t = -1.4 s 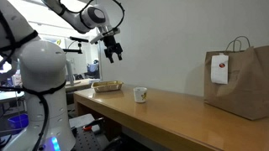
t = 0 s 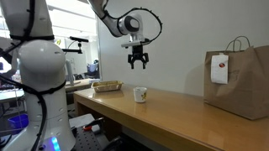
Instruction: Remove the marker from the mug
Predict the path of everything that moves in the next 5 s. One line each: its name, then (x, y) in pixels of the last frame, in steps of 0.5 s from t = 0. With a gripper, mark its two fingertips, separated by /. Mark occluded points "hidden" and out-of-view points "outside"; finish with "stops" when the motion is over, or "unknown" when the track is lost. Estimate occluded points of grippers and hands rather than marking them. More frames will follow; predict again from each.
black and white marker: (140, 93) (140, 93) (140, 93) (140, 93) (140, 93) (140, 93) (140, 93) (140, 93) (140, 93) (140, 89) (142, 76)
gripper: (144, 69)/(133, 69) (143, 77)/(133, 77) (141, 82)/(132, 80) (140, 86)/(131, 84) (141, 88)/(133, 86) (144, 89)/(135, 89) (145, 90)/(139, 90) (144, 93)/(137, 92) (141, 94)/(138, 94) (142, 89)/(139, 89) (143, 77)/(141, 77)

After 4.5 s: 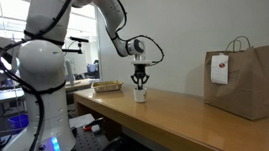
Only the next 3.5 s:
black and white marker: (140, 90) (141, 76) (156, 75) (157, 85) (159, 94) (161, 104) stops
gripper: (142, 90)/(139, 90) (143, 77)/(140, 77) (157, 77)/(154, 77) (161, 90)/(158, 90) (162, 96)/(159, 96) (165, 93)/(156, 92) (153, 78)/(142, 78) (148, 72)/(137, 72)

